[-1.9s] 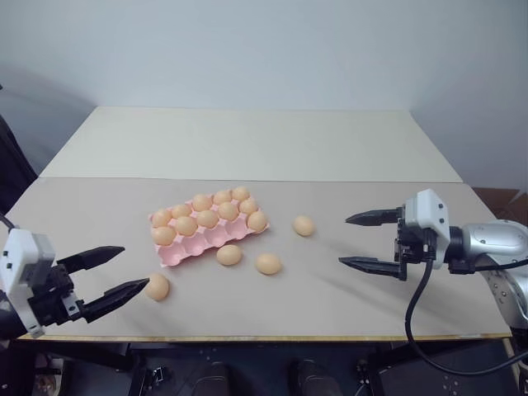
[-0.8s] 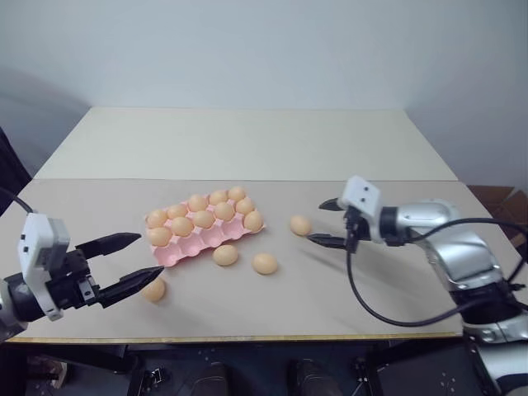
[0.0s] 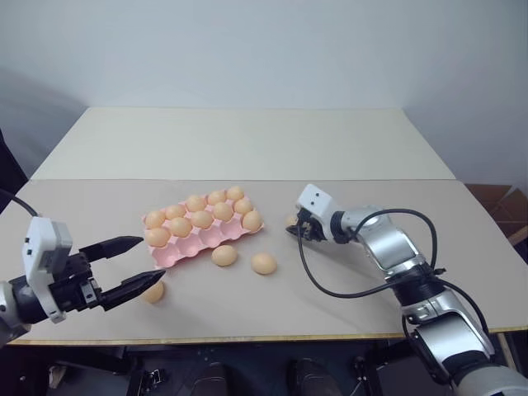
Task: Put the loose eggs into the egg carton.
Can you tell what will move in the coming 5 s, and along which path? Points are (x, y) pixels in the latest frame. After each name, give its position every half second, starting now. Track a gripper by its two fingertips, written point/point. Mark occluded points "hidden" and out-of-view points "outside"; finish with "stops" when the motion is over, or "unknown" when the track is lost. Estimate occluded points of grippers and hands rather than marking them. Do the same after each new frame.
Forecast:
brown egg: (296, 224) (243, 197) (229, 226) (233, 226) (231, 226) (229, 227) (229, 227) hidden hidden hidden (226, 228)
brown egg: (264, 263) (260, 263) (260, 263) (265, 263) (263, 263) (261, 263) (261, 263) (233, 240) (208, 224) (207, 229) (206, 235)
left gripper: (144, 238)/(166, 271) (126, 240)/(150, 270) (130, 238)/(154, 269) (134, 243)/(155, 275) (137, 241)/(159, 272) (140, 239)/(162, 268) (135, 238)/(159, 267) (121, 244)/(147, 272) (111, 250)/(140, 277) (121, 244)/(146, 273) (130, 238)/(152, 268)
right gripper: (297, 215)/(285, 229) (241, 182)/(230, 201) (224, 208)/(212, 229) (264, 186)/(249, 219) (274, 208)/(264, 244) (285, 230)/(278, 268) (260, 249)/(254, 276) (233, 230)/(227, 251) (210, 215)/(204, 234) (263, 219)/(258, 246) (316, 222)/(312, 258)

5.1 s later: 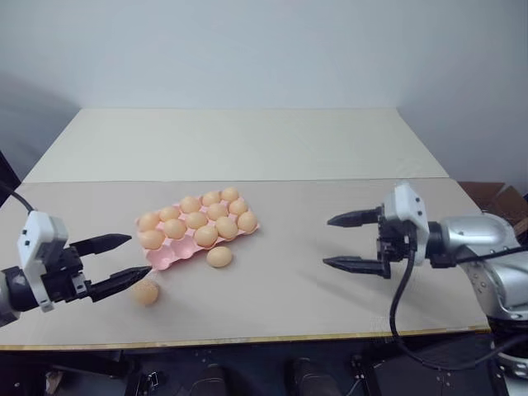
brown egg: (145, 291) (149, 290) (150, 289) (154, 286) (153, 286) (156, 276) (169, 241) (189, 243) stops
left gripper: (132, 237)/(153, 267) (132, 242)/(153, 273) (177, 233)/(191, 269) (143, 263)/(150, 301) (153, 273)/(165, 308) (152, 266)/(165, 287) (163, 230)/(180, 252) (175, 227)/(192, 256) (130, 242)/(150, 274) (116, 253)/(140, 286) (180, 230)/(197, 264)
right gripper: (327, 223)/(323, 261) (324, 222)/(319, 261) (317, 219)/(311, 258) (314, 229)/(309, 269) (315, 228)/(309, 269) (315, 228)/(310, 269) (316, 226)/(310, 267) (316, 226)/(309, 266) (321, 223)/(314, 262) (335, 221)/(328, 259) (331, 221)/(325, 259)

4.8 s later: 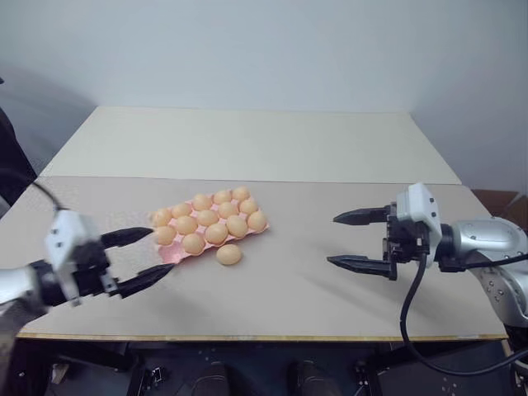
brown egg: (229, 254) (227, 255) (226, 255) (225, 255) (225, 255) (226, 258) (208, 236) (167, 233) (156, 246) (164, 249) (163, 249)
left gripper: (154, 230)/(176, 264) (219, 230)/(229, 263) (231, 233)/(237, 267) (243, 236)/(245, 271) (238, 242)/(240, 277) (238, 250)/(239, 271) (218, 228)/(221, 243) (176, 220)/(185, 236) (146, 212)/(164, 235) (128, 229)/(150, 258) (125, 249)/(148, 279)
right gripper: (332, 220)/(327, 258) (330, 222)/(322, 261) (330, 223)/(321, 262) (331, 224)/(320, 264) (327, 225)/(317, 265) (326, 224)/(316, 264) (326, 223)/(315, 263) (325, 223)/(315, 263) (325, 223)/(316, 263) (332, 221)/(324, 261) (338, 219)/(331, 258)

